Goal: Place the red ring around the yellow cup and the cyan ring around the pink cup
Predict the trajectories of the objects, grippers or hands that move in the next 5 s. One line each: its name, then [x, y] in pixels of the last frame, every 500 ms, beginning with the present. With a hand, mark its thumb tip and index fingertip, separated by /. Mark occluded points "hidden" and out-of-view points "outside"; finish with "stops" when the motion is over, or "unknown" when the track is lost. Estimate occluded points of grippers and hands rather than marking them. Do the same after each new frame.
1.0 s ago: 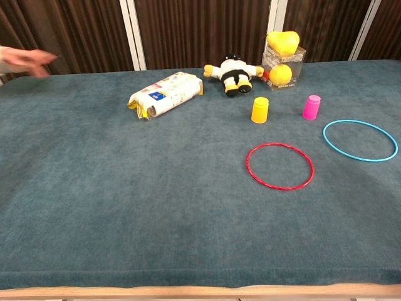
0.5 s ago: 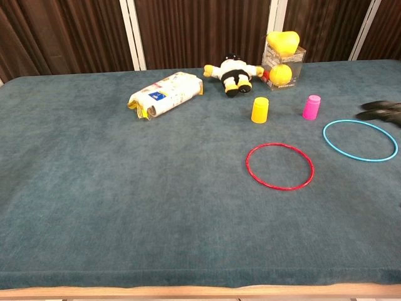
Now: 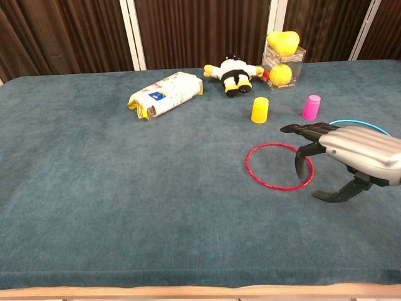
red ring: [279, 166] [279, 166] [279, 167] [275, 161] [269, 141] [274, 94] [279, 96] [277, 115] [276, 119] stops
robot hand: [312, 194]/[301, 179] [303, 192]/[295, 182] [300, 190]/[296, 187] [298, 182]/[295, 178] [293, 156]/[291, 152] [293, 106]/[291, 103] [292, 106]/[290, 102] [293, 133]/[280, 89] [379, 157]/[356, 115] [400, 164]/[396, 143] [388, 164]/[384, 156]

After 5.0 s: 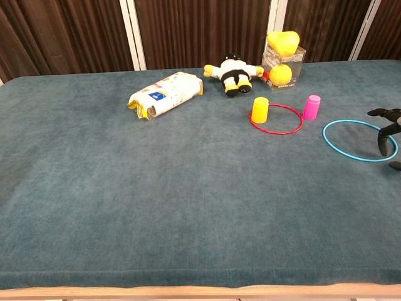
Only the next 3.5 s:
cyan ring: [360, 140] [359, 140] [373, 128] [394, 114] [372, 91] [345, 93] [324, 113] [320, 117]
robot hand: [388, 164]/[384, 156] [382, 161]/[378, 158] [382, 163]/[380, 159] [379, 151]/[379, 147] [350, 129]/[351, 125] [326, 130]/[327, 126] [325, 126]/[315, 113] [358, 120]/[343, 69]

